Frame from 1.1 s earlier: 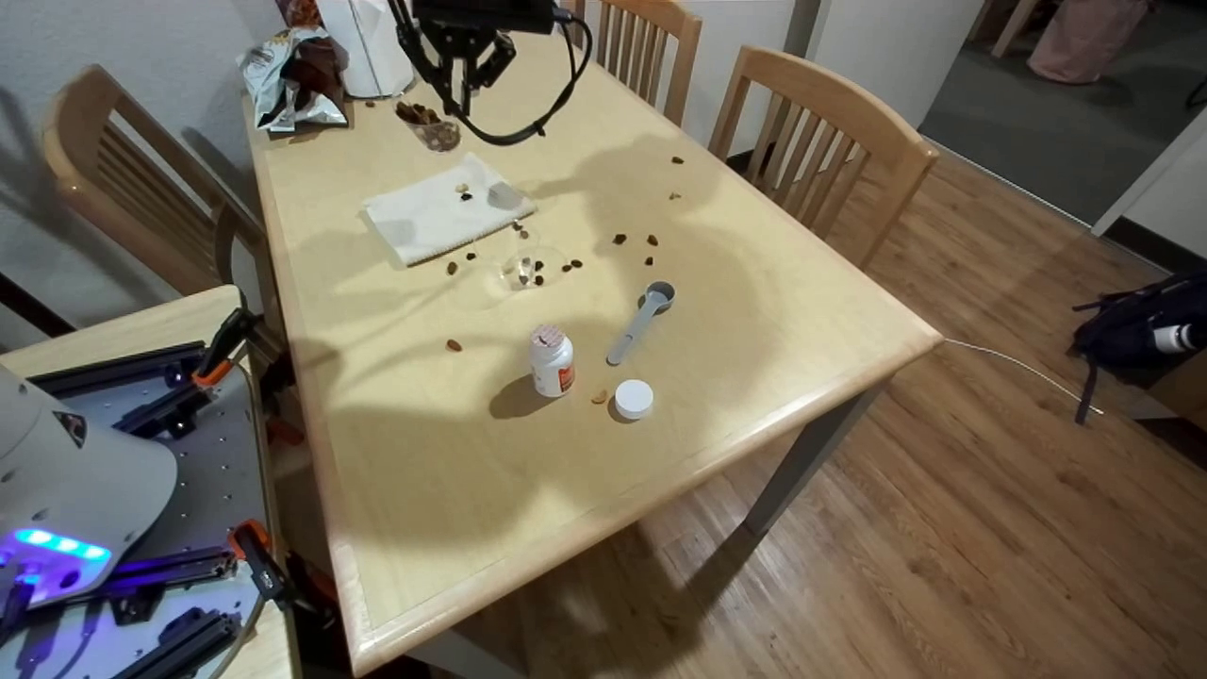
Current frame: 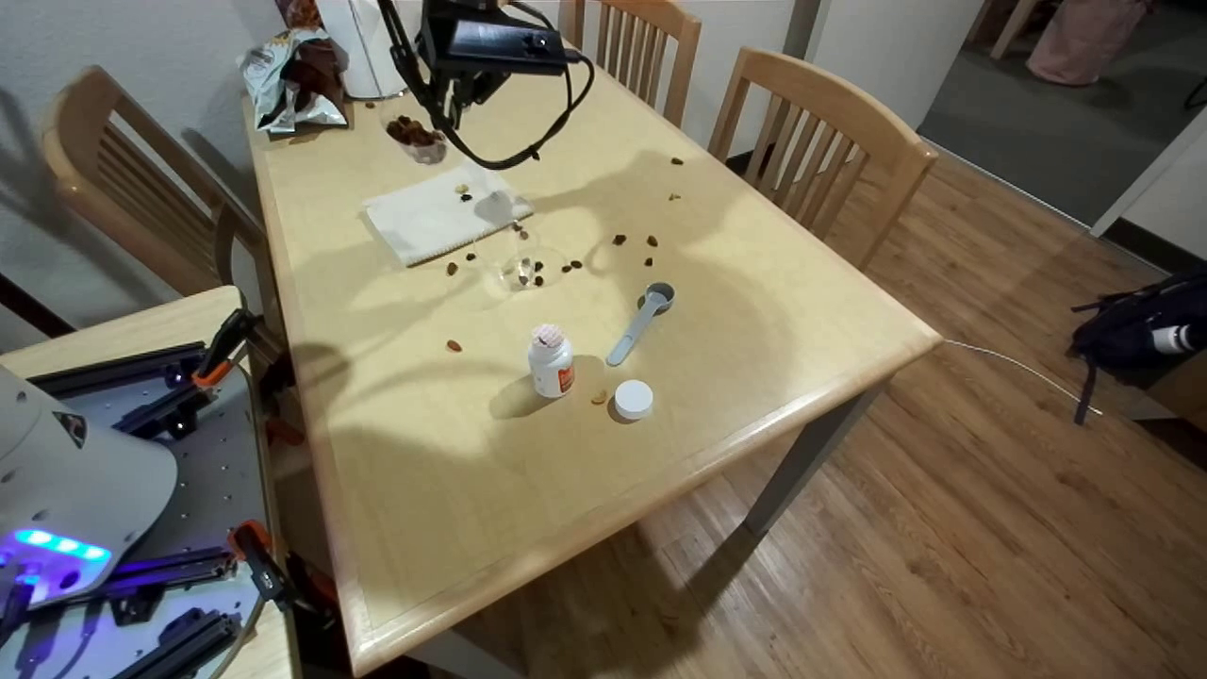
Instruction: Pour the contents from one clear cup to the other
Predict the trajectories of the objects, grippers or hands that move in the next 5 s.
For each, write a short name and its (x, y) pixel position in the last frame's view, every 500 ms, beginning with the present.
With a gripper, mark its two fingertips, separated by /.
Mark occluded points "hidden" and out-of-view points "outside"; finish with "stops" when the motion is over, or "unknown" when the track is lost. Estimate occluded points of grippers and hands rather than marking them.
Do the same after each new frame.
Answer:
clear plastic cup: (417, 134) (417, 134) (422, 140) hidden hidden hidden hidden hidden hidden (434, 113) (443, 115)
trail mix of nuts and raisins: (417, 138) (418, 139) (422, 145) hidden hidden hidden hidden hidden hidden (432, 117) (441, 121)
gripper: (452, 125)/(439, 125) (453, 130)/(441, 131) (453, 129)/(442, 131) (454, 131)/(443, 133) (477, 143)/(466, 144) (485, 136)/(473, 137) (469, 130)/(456, 131) (470, 131)/(457, 132) (467, 121)/(455, 122) (467, 118)/(455, 119) (476, 122)/(465, 123)

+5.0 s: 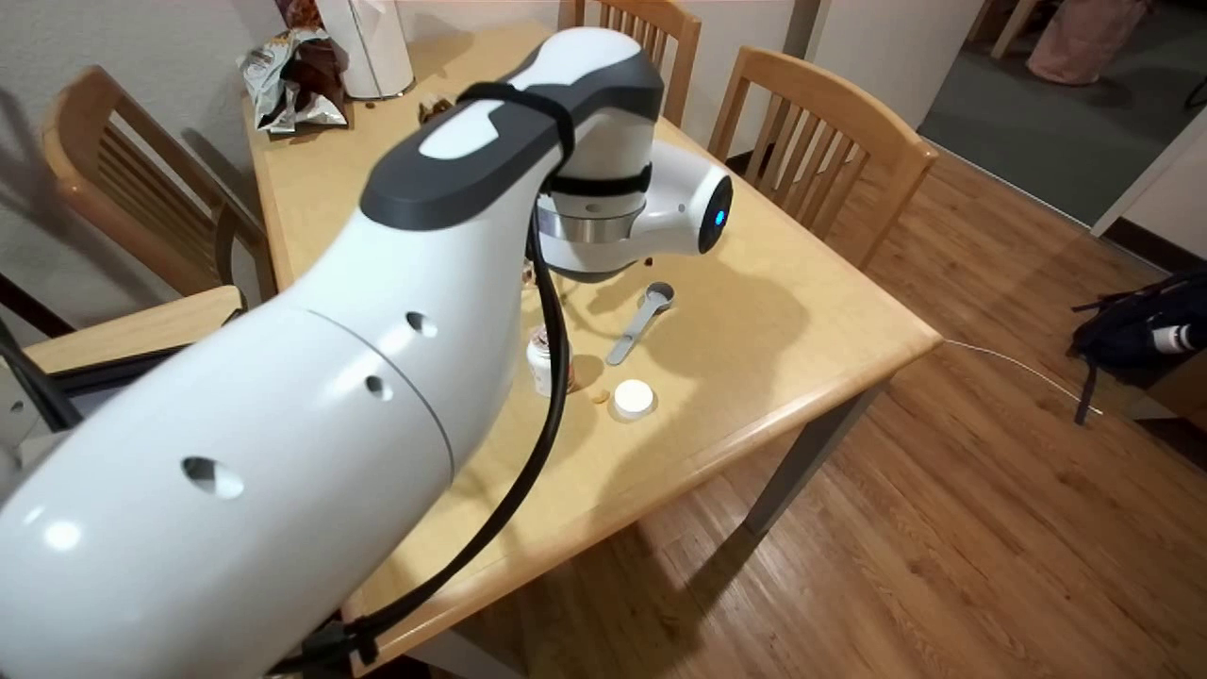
clear plastic cup: (443, 115) (449, 126) (456, 121) (461, 112) (466, 98) (465, 86) (462, 79) hidden hidden (494, 117) (507, 119)
trail mix of nuts and raisins: (441, 121) (447, 130) (455, 127) (463, 124) (474, 122) (479, 121) hidden hidden (513, 266) stops
gripper: (476, 122)/(465, 123) (477, 127)/(466, 129) (482, 119)/(471, 121) (492, 112)/(480, 114) (496, 101)/(484, 103) (497, 80)/(485, 82) (501, 96)/(485, 98) (525, 101)/(485, 107) (526, 80)/(463, 87) (534, 74)/(470, 85) (546, 80)/(481, 94)

